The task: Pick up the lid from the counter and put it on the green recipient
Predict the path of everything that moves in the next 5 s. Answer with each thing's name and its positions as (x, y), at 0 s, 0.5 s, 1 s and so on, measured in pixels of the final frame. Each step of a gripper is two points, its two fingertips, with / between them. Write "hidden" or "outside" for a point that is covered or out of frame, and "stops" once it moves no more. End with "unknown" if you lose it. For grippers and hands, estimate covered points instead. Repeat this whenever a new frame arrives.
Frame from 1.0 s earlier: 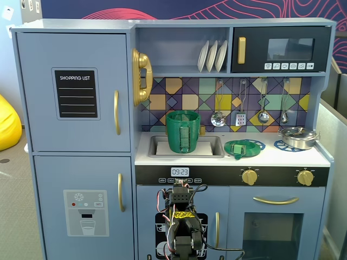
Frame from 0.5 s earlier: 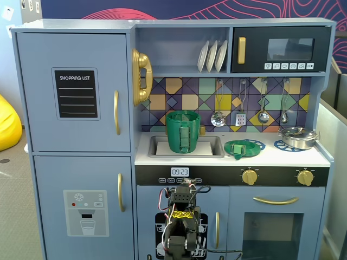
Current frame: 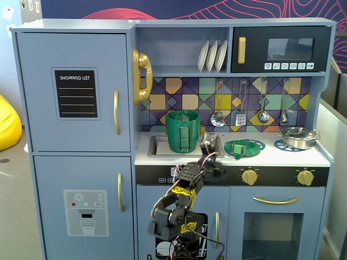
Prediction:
green plastic lid: (242, 148) (242, 148) (242, 147) (242, 145) (219, 118) (195, 106) (183, 109) (182, 113) stops
black robot gripper: (215, 165)/(224, 167) (229, 151)/(243, 153) (232, 148)/(243, 150) (235, 146)/(243, 148) (215, 119)/(225, 120) (194, 106)/(204, 107) (183, 109)/(193, 110) (182, 113)/(193, 113) (183, 114)/(197, 114) (183, 126)/(198, 126) (184, 159)/(192, 159)

